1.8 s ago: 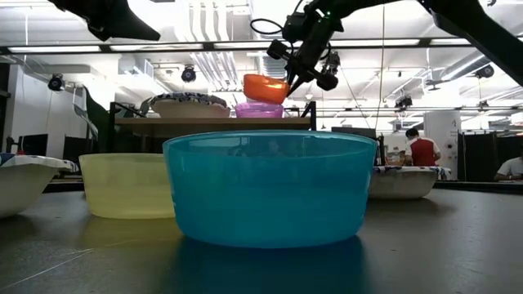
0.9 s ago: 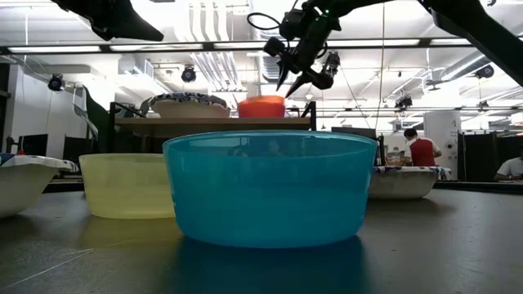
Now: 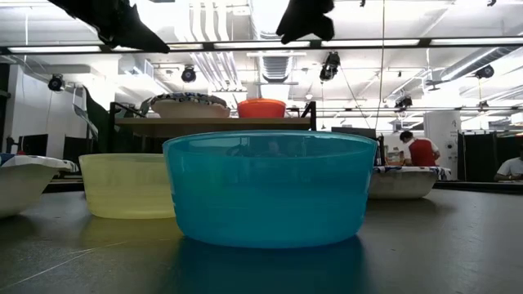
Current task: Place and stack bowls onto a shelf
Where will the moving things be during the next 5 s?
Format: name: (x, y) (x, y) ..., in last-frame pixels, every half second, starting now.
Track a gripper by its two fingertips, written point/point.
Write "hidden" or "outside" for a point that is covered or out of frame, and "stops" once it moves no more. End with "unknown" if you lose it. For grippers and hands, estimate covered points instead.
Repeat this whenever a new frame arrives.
blue plastic bowl: (270, 188) (270, 188) (270, 188) (270, 188) (270, 188) (270, 188) (270, 188) (270, 188) (269, 188) (269, 189) (323, 157)
left gripper: (168, 52)/(170, 49) (176, 43)/(179, 39) (199, 15)/(203, 8) (211, 8)/(214, 2) (215, 21)/(219, 16) (237, 54)/(243, 48) (258, 87)/(266, 79) (271, 116)/(280, 108) (283, 158)/(290, 147) (290, 182)/(295, 170) (290, 153)/(295, 144)
right gripper: (277, 33)/(284, 43) (293, 11)/(297, 16) (337, 0)/(340, 2) (367, 6)/(369, 11) (373, 10)/(374, 16) (384, 6)/(386, 10) (395, 2)/(397, 3) stops

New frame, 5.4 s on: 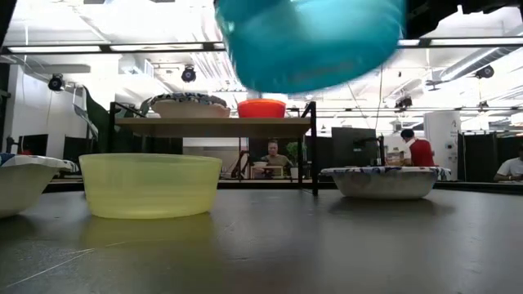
blue plastic bowl: (311, 29) (281, 26) (257, 62) (262, 85) (262, 93) (261, 99) (261, 100) (261, 102) stops
left gripper: (274, 24)/(276, 18) (257, 29)/(261, 23) (239, 63)/(244, 60) (244, 85)/(249, 82) (246, 92)/(251, 89) (245, 88)/(252, 85) (240, 89)/(245, 87) (241, 91)/(244, 89) (242, 91)/(245, 90) (244, 92)/(246, 91) (253, 33)/(257, 31)
right gripper: (397, 0)/(400, 6) (397, 7)/(399, 11) (397, 8)/(399, 13) (398, 14)/(399, 19) (398, 17)/(400, 22) (398, 17)/(400, 22) (398, 18)/(400, 23) (398, 19)/(400, 24) (398, 21)/(400, 26) (398, 23)/(400, 28) (393, 42)/(395, 46)

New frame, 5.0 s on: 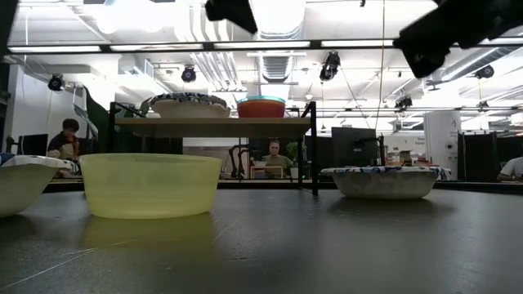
patterned paper bowl: (386, 182) (386, 182) (386, 182) (386, 182) (361, 148) (320, 92) (279, 35) (235, 56) (206, 73) (197, 86) (199, 88)
left gripper: (253, 33)/(257, 31) outside outside (186, 24)/(189, 20) (179, 24)/(182, 19) (168, 23)/(172, 19) (158, 23)/(161, 18) (144, 16)/(147, 11) (136, 12)/(138, 8) stops
right gripper: (393, 42)/(395, 46) (373, 66)/(377, 72) (385, 108)/(391, 114) (397, 150)/(406, 156) (378, 130)/(386, 136) (338, 70)/(343, 76) (297, 10)/(301, 16) (247, 43)/(251, 49) (214, 67)/(217, 72) (207, 79)/(209, 84) (204, 78)/(207, 82)

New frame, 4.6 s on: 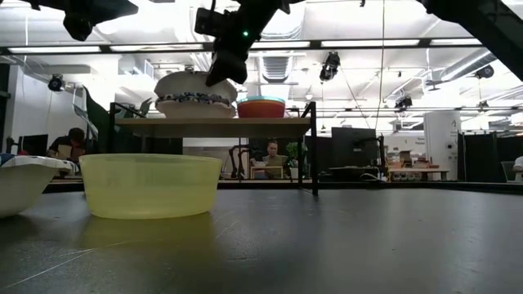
patterned paper bowl: (195, 88) (199, 88) (191, 85) (193, 89) (195, 90) (196, 88) (196, 87) (197, 97) (198, 102) stops
left gripper: (136, 12)/(138, 8) (136, 12)/(138, 8) (136, 13)/(138, 9) (136, 13)/(138, 9) (136, 13)/(138, 9) (136, 13)/(138, 9) (136, 13)/(138, 9) (136, 13)/(138, 9) (145, 10)/(148, 7) (161, 4)/(164, 2) (169, 11)/(172, 6)
right gripper: (205, 81)/(208, 86) (204, 77)/(207, 82) (197, 73)/(199, 78) (196, 78)/(199, 83) (196, 80)/(198, 84) (196, 72)/(198, 76) (191, 58)/(201, 61) (185, 68)/(194, 73) (205, 63)/(211, 69) (244, 39)/(248, 44) (303, 27)/(307, 33)

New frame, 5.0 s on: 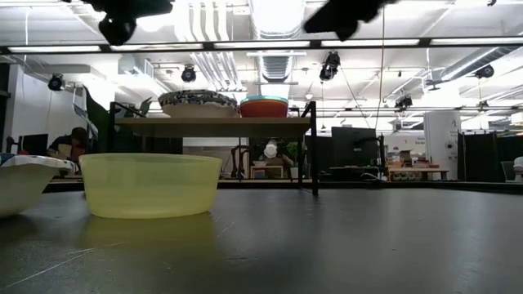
yellow plastic bowl: (150, 185) (150, 185) (150, 185) (150, 185) (203, 124) (269, 39) (266, 61) (265, 83) (265, 90) (264, 97) (264, 98)
left gripper: (169, 11)/(172, 6) (169, 76)/(173, 72) (160, 150)/(163, 144) (154, 183)/(159, 179) (204, 122)/(209, 118) (256, 45)/(262, 41) (249, 62)/(254, 59) (249, 82)/(254, 79) (249, 88)/(254, 86) stops
right gripper: (303, 27)/(307, 33) (344, 32)/(347, 37) (369, 38)/(371, 43) (369, 39)/(372, 45) (370, 41)/(372, 46) (371, 43)/(373, 48) (372, 45)/(374, 50) stops

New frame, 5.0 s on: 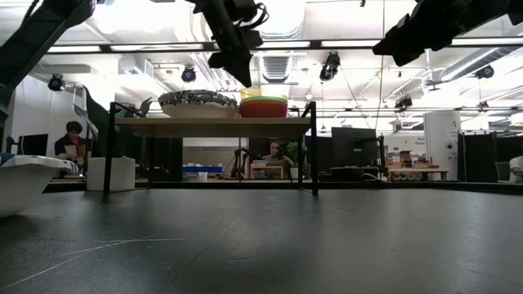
left gripper: (248, 88)/(251, 86) (245, 94)/(249, 91) (249, 82)/(252, 79) (234, 65)/(237, 62) (209, 45)/(214, 43) (148, 66)/(153, 63) (62, 118)/(67, 113) (26, 130)/(28, 123) (0, 145)/(0, 137) (0, 168)/(0, 160) (0, 180)/(0, 171)
right gripper: (372, 48)/(374, 53) (372, 48)/(374, 53) (372, 48)/(374, 53) (372, 48)/(374, 53) (372, 48)/(374, 53) (371, 44)/(373, 50) (368, 39)/(371, 45) (366, 35)/(369, 41) stops

